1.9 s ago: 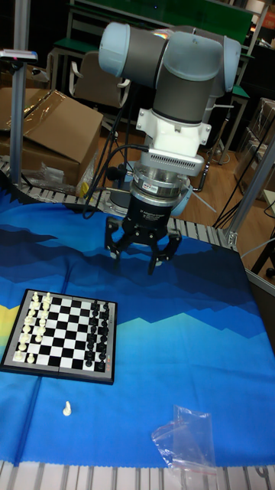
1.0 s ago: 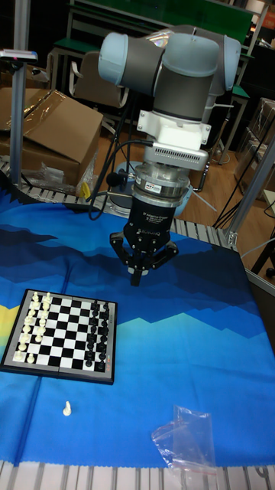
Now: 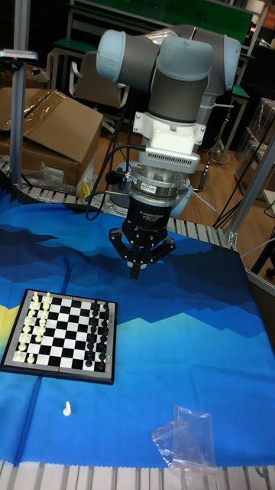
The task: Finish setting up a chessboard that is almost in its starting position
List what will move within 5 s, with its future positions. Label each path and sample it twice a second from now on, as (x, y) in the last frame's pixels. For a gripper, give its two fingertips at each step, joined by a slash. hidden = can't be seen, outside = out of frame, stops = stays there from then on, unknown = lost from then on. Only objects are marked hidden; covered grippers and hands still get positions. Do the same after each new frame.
black two-finger gripper: (132, 278)/(136, 279) (133, 278)/(137, 279) (133, 279)/(137, 279) (133, 280)/(137, 280) (132, 280)/(135, 281) (129, 280)/(132, 280) (125, 279)/(129, 280) (107, 296)/(110, 297) (90, 312)/(94, 313) (82, 329)/(86, 329) (74, 345)/(78, 346)

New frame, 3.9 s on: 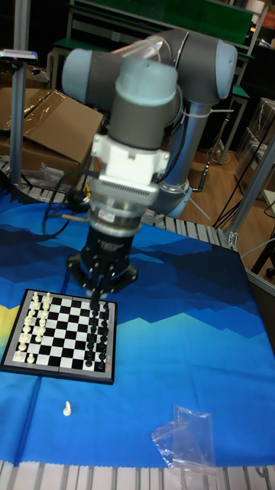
black two-finger gripper: (92, 309)/(95, 310) (83, 325)/(87, 326) (75, 342)/(79, 342) (67, 358)/(71, 359) (65, 377)/(70, 378) (64, 397)/(68, 398) (70, 400)/(74, 401) (78, 399)/(83, 399) (86, 397)/(91, 398) (77, 394)/(85, 394) (70, 392)/(83, 392)

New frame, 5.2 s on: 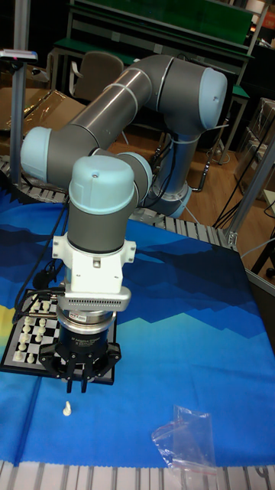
white chess knight: (67, 409) (67, 409) (67, 409) (67, 409) (67, 409) (67, 409) (67, 409) (67, 409) (64, 406) (61, 403) (54, 397)
black two-finger gripper: (69, 392)/(84, 392) (66, 397)/(81, 397) (64, 402)/(78, 401) (62, 406)/(75, 405) (63, 408)/(75, 406) (63, 409)/(76, 408) (64, 410)/(75, 409) (64, 410)/(72, 409) (61, 408)/(69, 407) (58, 404)/(66, 404) (51, 398)/(60, 398)

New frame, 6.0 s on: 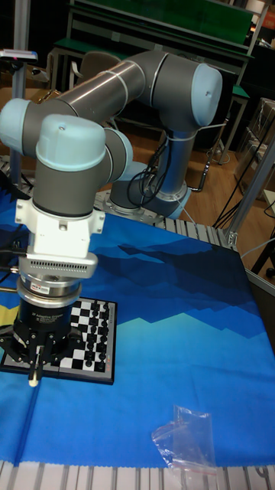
white chess knight: (34, 379) (28, 377) (21, 374) (21, 374) (22, 375) (24, 377) (25, 378) (30, 373) (41, 360) (52, 347) (52, 345)
black two-finger gripper: (30, 379)/(39, 380) (24, 377)/(33, 377) (18, 374)/(27, 375) (18, 374)/(26, 375) (19, 375)/(27, 376) (20, 376)/(29, 377) (21, 377)/(30, 378) (27, 373)/(35, 373) (37, 359)/(46, 360) (48, 346)/(56, 347) (49, 344)/(57, 344)

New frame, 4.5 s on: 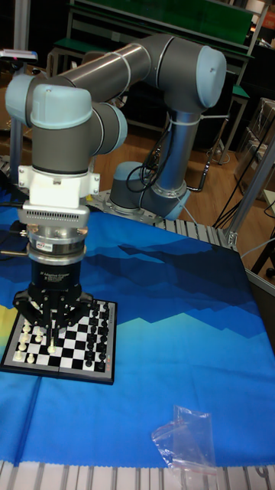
white chess knight: (52, 347) (52, 345) (52, 343) (54, 340) (52, 332) (48, 323) (45, 314) (43, 315) (41, 321) (39, 325) (38, 325)
black two-finger gripper: (48, 346)/(56, 347) (49, 344)/(57, 344) (49, 342)/(57, 343) (50, 339)/(58, 340) (48, 331)/(56, 332) (45, 322)/(52, 323) (41, 313)/(48, 314) (40, 315)/(47, 315) (37, 320)/(45, 320) (36, 324)/(43, 325) (35, 324)/(42, 324)

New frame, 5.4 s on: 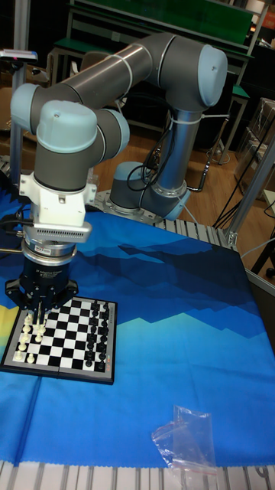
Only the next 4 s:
white chess knight: (38, 325) (36, 325) (34, 326) (34, 333) (35, 342) (35, 347) stops
black two-finger gripper: (34, 324)/(42, 324) (33, 325)/(40, 325) (31, 325)/(38, 325) (31, 332)/(38, 333) (32, 342)/(39, 342) (32, 346)/(39, 346) stops

